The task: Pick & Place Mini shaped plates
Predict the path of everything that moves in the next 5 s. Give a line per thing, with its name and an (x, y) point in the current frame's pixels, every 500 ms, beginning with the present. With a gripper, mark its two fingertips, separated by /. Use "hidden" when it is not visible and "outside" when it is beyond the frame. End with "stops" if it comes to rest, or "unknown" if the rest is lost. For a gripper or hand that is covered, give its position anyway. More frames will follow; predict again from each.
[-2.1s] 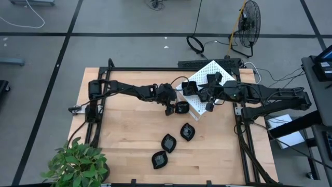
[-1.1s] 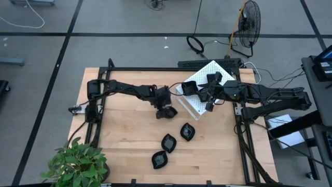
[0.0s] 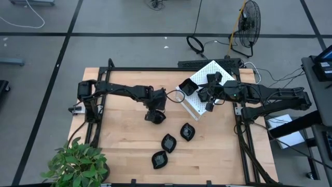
black leaf-shaped mini plate: (157, 117) (157, 117) (157, 117) (156, 116) (155, 115) (157, 110) (172, 90) (176, 80) (178, 76) stops
robot's left gripper: (158, 107)/(156, 114) (157, 109)/(157, 112) (157, 110)/(157, 112) (156, 111)/(156, 112) (155, 112)/(155, 113) (155, 106)/(155, 106) (171, 82)/(171, 82) (173, 70)/(173, 70) (173, 70)/(173, 70) (173, 70)/(173, 70) (175, 72)/(175, 72)
robot's right gripper: (196, 91)/(198, 86) (196, 91)/(198, 86) (196, 91)/(198, 86) (196, 91)/(198, 86) (196, 91)/(198, 86) (196, 91)/(198, 86) (194, 90)/(195, 85) (190, 86)/(192, 82) (184, 85)/(189, 77) (184, 82)/(187, 77) (186, 78)/(186, 78)

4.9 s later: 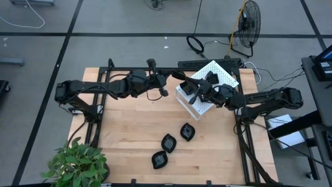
black leaf-shaped mini plate: (178, 75) (179, 80) (181, 79) (194, 86) (204, 92) (207, 94) stops
robot's left gripper: (173, 70)/(173, 70) (178, 81)/(179, 87) (164, 84)/(166, 96) (154, 92)/(154, 103) (146, 86)/(149, 96) (149, 82)/(152, 91) (149, 80)/(152, 89) (149, 80)/(152, 90) (149, 80)/(152, 89) (148, 83)/(152, 91) (150, 88)/(153, 96)
robot's right gripper: (186, 79)/(186, 78) (186, 79)/(186, 79) (186, 75)/(186, 75) (203, 78)/(203, 78) (213, 93)/(213, 93) (213, 94)/(213, 94) (214, 90)/(214, 90) (208, 88)/(211, 86) (183, 117)/(185, 113) (195, 133)/(198, 131) (193, 134)/(196, 132)

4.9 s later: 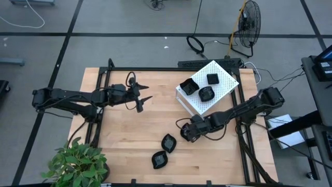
black leaf-shaped mini plate: (188, 132) (187, 133) (187, 135) (186, 137) (183, 136) (184, 125) (192, 106) (202, 92) (206, 90) stops
robot's right gripper: (193, 135)/(196, 132) (191, 133)/(194, 131) (193, 133)/(194, 132) (189, 134)/(189, 134) (187, 131)/(187, 131) (188, 121)/(188, 121) (199, 101)/(199, 101) (212, 88)/(212, 88) (214, 91)/(214, 91) stops

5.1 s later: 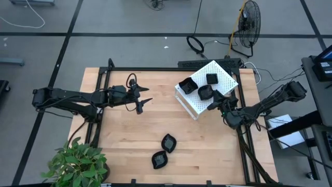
black leaf-shaped mini plate: (169, 143) (169, 143) (169, 143) (169, 143) (169, 143) (169, 143) (169, 143) (166, 142) (160, 139) stops
robot's left gripper: (150, 89)/(153, 98) (150, 90)/(153, 98) (159, 107)/(158, 116) (165, 119)/(165, 127) (164, 127)/(166, 133) (158, 136)/(162, 141) (159, 135)/(163, 141) (156, 133)/(159, 139) (153, 127)/(157, 134) (152, 131)/(154, 135) (154, 133)/(155, 136)
robot's right gripper: (214, 90)/(216, 90) (213, 90)/(216, 90) (207, 93)/(210, 90) (219, 90)/(222, 86) (221, 91)/(224, 88) (221, 94)/(224, 91) stops

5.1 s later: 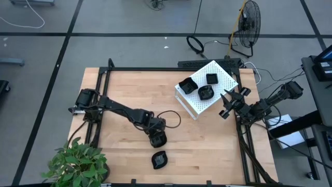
black leaf-shaped mini plate: (158, 139) (158, 142) (167, 138) (190, 106) (198, 99) (205, 92) (206, 92) (206, 92) (206, 90) (207, 86) (206, 86)
robot's left gripper: (155, 134)/(156, 137) (155, 136)/(156, 137) (165, 131)/(165, 131) (186, 101)/(186, 101) (192, 82)/(192, 82) (192, 80)/(192, 80) (192, 81)/(192, 81) (192, 81)/(192, 81) (193, 84)/(193, 85) (183, 87)/(187, 96) (156, 85)/(161, 93)
robot's right gripper: (221, 95)/(223, 91) (221, 95)/(223, 91) (221, 95)/(223, 91) (221, 95)/(223, 91) (220, 95)/(223, 91) (209, 97)/(214, 89) (203, 95)/(206, 89) (200, 91)/(202, 88) (201, 89)/(201, 89) (203, 87)/(203, 87) (215, 82)/(215, 82)

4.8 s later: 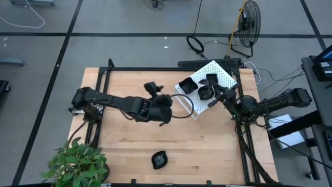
black leaf-shaped mini plate: (206, 94) (206, 93) (210, 90) (212, 89) (213, 88) (211, 89) (208, 91) (206, 93) stops
black leaf-shaped mini plate: (206, 92) (206, 92) (210, 89) (212, 87) (213, 87) (211, 88) (208, 90) (206, 92) stops
black leaf-shaped mini plate: (208, 83) (203, 90) (205, 93) (210, 90) (212, 88) (211, 89) (208, 91) (205, 93) stops
robot's left gripper: (164, 84)/(169, 93) (151, 87)/(154, 94) (153, 81)/(156, 87) (153, 78)/(157, 85) (154, 81)/(158, 87) stops
robot's right gripper: (212, 83)/(212, 83) (211, 88)/(211, 88) (207, 96)/(207, 96) (211, 93)/(211, 93) (219, 90)/(219, 90) (217, 90)/(217, 90) (211, 93)/(211, 93) (209, 94)/(209, 94) (208, 95)/(210, 94) (208, 94)/(211, 92) (210, 92)/(213, 90)

